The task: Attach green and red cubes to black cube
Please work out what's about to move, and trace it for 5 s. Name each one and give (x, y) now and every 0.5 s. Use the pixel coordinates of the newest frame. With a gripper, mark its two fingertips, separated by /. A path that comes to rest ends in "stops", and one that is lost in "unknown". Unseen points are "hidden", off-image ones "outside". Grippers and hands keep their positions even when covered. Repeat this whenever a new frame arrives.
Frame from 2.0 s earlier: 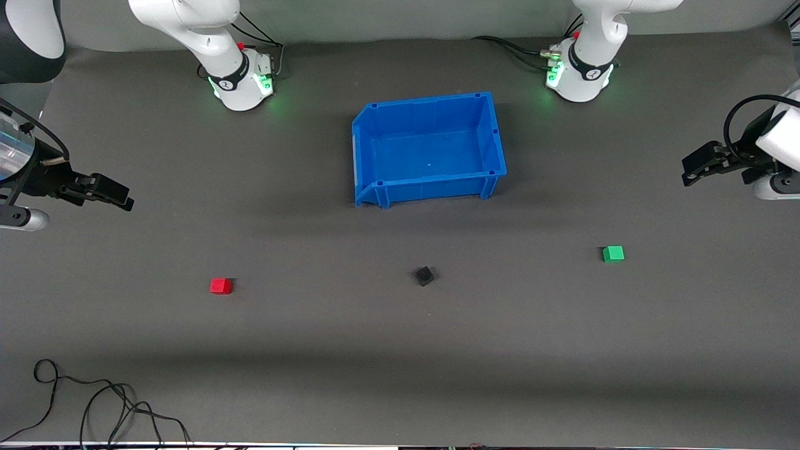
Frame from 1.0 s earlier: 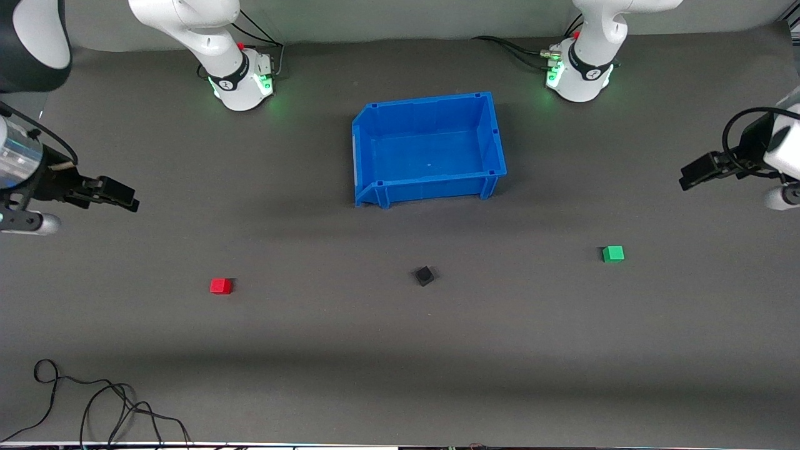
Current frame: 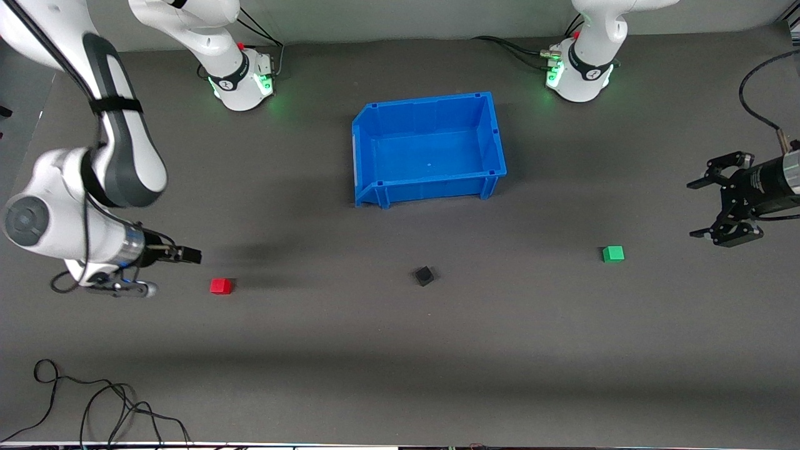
red cube: (221, 286) (221, 286) (221, 286) (221, 286) (221, 286) (221, 286) (221, 287) (260, 295) (301, 298) (354, 294) (384, 278)
green cube: (612, 254) (612, 254) (612, 254) (612, 254) (612, 254) (611, 249) (612, 249) (621, 262) (612, 277) (571, 287) (513, 283)
robot's left gripper: (693, 233)/(691, 188) (675, 251)/(664, 211) (646, 259)/(634, 225) (629, 263)/(618, 233) (619, 263)/(610, 234) (614, 258)/(610, 244) (615, 259)/(611, 247) (625, 272)/(620, 260) (612, 288)/(608, 274) (572, 297)/(569, 283) (513, 292)/(511, 278)
robot's right gripper: (163, 256)/(198, 259) (191, 274)/(222, 276) (203, 282)/(233, 285) (208, 283)/(230, 286) (206, 285)/(229, 288) (212, 288)/(228, 291) (215, 289)/(227, 292) (253, 295)/(263, 303) (300, 296)/(306, 308) (353, 289)/(353, 303) (384, 272)/(383, 286)

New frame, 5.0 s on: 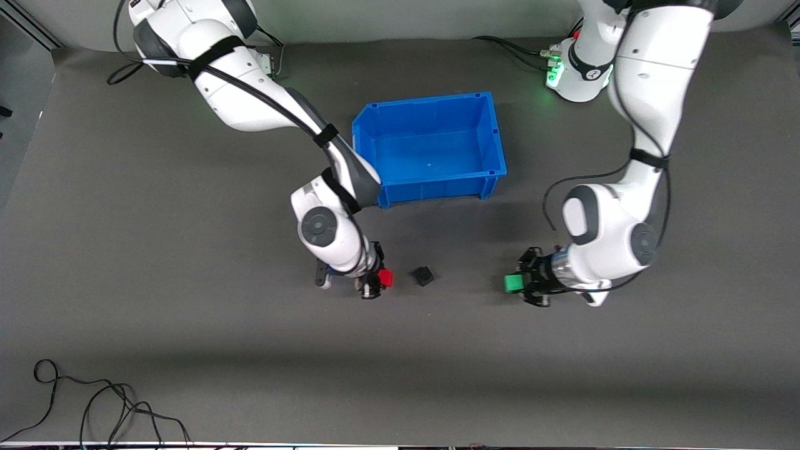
red cube: (384, 278) (393, 285) (400, 285) (407, 284) (412, 283) (412, 283) (413, 283) (414, 284) (414, 283) (408, 289) (407, 286)
green cube: (514, 283) (485, 284) (468, 278) (454, 271) (443, 268) (442, 273) (441, 278) (441, 281) (440, 278) (435, 285) (434, 283)
robot's left gripper: (513, 292)/(512, 278) (484, 291)/(481, 278) (468, 291)/(462, 279) (454, 279)/(448, 267) (447, 274)/(442, 262) (448, 282)/(445, 270) (446, 290)/(442, 277) (443, 291)/(440, 277) (446, 298)/(438, 267) (466, 306)/(462, 274) (546, 298)/(554, 266)
robot's right gripper: (384, 272)/(382, 286) (389, 277)/(390, 290) (400, 283)/(402, 296) (409, 275)/(412, 287) (404, 283)/(407, 296) (406, 282)/(408, 295) (408, 281)/(410, 294) (409, 280)/(411, 293) (409, 280)/(412, 292) (406, 284)/(408, 297) (401, 281)/(402, 295)

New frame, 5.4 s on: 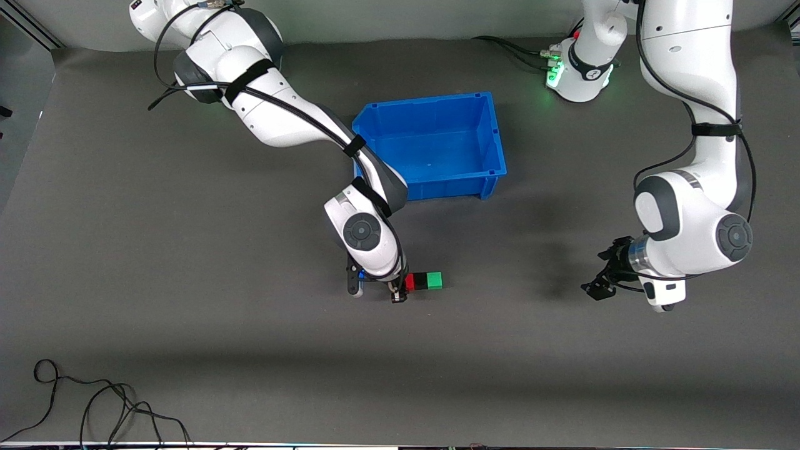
robot's left gripper: (583, 288)/(599, 259) (588, 281)/(612, 257) (635, 264)/(672, 253) (682, 231)/(726, 225) (700, 209)/(748, 205) (686, 197)/(737, 198) (678, 183)/(730, 183) (682, 167)/(735, 167) (684, 151)/(737, 151) (683, 147)/(737, 148) unknown
robot's right gripper: (404, 277)/(405, 291) (404, 266)/(406, 299) (355, 250)/(362, 288) (232, 199)/(251, 241) (106, 169)/(136, 200) (55, 184)/(95, 198) (54, 208)/(97, 212) (64, 204)/(106, 208) (80, 198)/(124, 200) (83, 198)/(127, 199) unknown

